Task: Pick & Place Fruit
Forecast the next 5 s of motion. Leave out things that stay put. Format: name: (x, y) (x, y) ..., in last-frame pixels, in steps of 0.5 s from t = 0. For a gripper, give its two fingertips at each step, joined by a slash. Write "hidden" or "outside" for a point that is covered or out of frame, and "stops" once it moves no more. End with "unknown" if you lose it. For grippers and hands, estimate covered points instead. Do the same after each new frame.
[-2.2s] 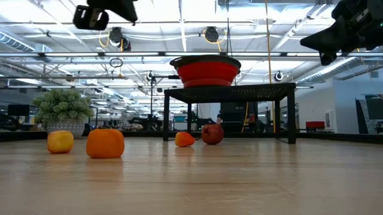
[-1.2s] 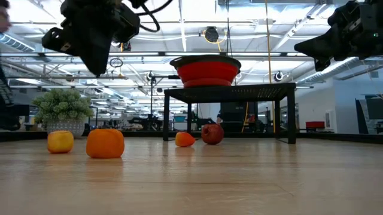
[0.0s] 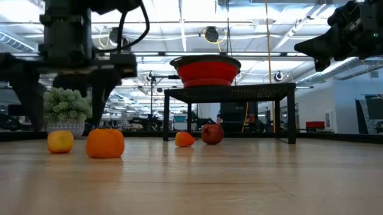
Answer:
yellow apple: (60, 142) (60, 142) (60, 142) (59, 142) (67, 132) (94, 107) (164, 30) hidden hidden hidden hidden
robot's left gripper: (33, 130)/(89, 127) (28, 144)/(86, 140) (21, 152)/(81, 148) (37, 154)/(75, 150) (47, 152)/(69, 150) (90, 120)/(107, 114) (168, 40)/(175, 27) outside outside outside outside

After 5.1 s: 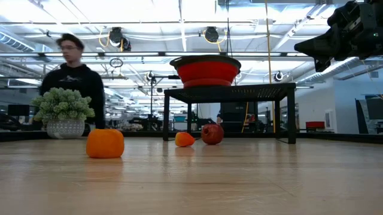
yellow apple: hidden hidden hidden (188, 5) (189, 18) (187, 20) (199, 32) (211, 44) (210, 53) (209, 56) hidden
robot's left gripper: outside outside outside (191, 10)/outside (191, 21)/(196, 13) (185, 20)/(190, 14) (199, 36)/(204, 31) (215, 48)/(220, 44) (211, 57)/(216, 53) (211, 57)/(216, 54) (207, 62)/(214, 58)

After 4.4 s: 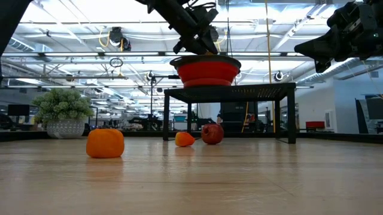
robot's left gripper: (211, 57)/(216, 53) (207, 62)/(214, 58) (203, 47)/(211, 40) (195, 33)/(205, 21) (196, 14)/outside (176, 6)/outside (123, 36)/(154, 24) (101, 52)/(138, 47) (86, 84)/(125, 83) (86, 133)/(125, 129) (80, 140)/(130, 135)

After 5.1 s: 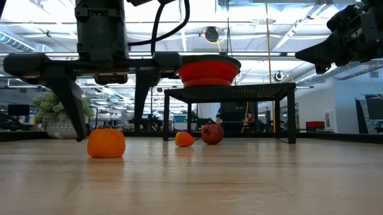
large orange: (107, 143) (108, 143) (116, 131) (153, 69) (189, 7) hidden hidden hidden hidden hidden hidden
robot's left gripper: (82, 140)/(132, 135) (77, 156)/(131, 151) (89, 155)/(125, 151) (107, 123)/(133, 119) (188, 26)/(202, 6) outside outside outside outside outside outside

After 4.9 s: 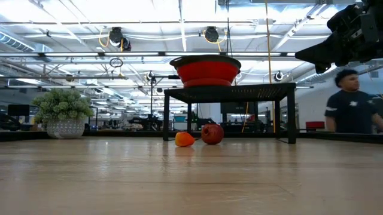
large orange: hidden hidden hidden (206, 25) (199, 30) (194, 32) (196, 47) (191, 55) (188, 59) hidden hidden
robot's left gripper: outside outside outside (208, 32)/(214, 19) (200, 34)/(205, 24) (194, 36)/(199, 27) (198, 51)/(204, 44) (193, 59)/(198, 55) (191, 60)/(197, 56) stops

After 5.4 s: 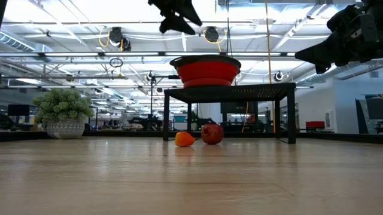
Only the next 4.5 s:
small orange-red fruit: (185, 139) (185, 139) (185, 139) (185, 139) (185, 139) (185, 139) (184, 140) (184, 140) (185, 136) (190, 125)
robot's left gripper: (195, 35)/(201, 26) (201, 14)/outside (194, 13)/outside (200, 50)/(209, 38) (187, 92)/(191, 93) (191, 106)/(190, 111) (186, 127)/(183, 133) (183, 139)/(179, 146) (181, 142)/(180, 146) (189, 129)/(190, 131)

